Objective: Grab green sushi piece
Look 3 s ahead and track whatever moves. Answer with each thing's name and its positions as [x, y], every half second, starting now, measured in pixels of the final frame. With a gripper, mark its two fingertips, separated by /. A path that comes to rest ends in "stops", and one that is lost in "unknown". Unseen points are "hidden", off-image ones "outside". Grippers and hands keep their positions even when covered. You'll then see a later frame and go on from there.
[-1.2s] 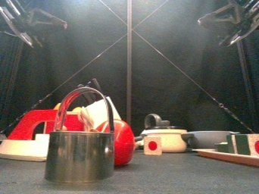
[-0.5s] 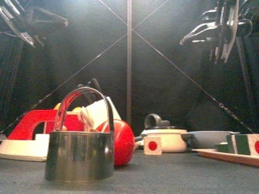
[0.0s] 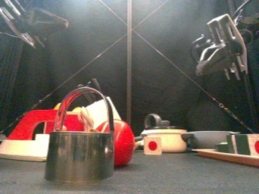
green sushi piece: [225, 149] [225, 149] [225, 149] [225, 148] [225, 146] [226, 144] [226, 142]
right gripper: [197, 74]/[199, 74] [209, 92]/[213, 93] [220, 110]/[226, 111] [228, 126]/[238, 127] [223, 136]/[240, 135] [218, 145]/[242, 143] [214, 150]/[243, 148]

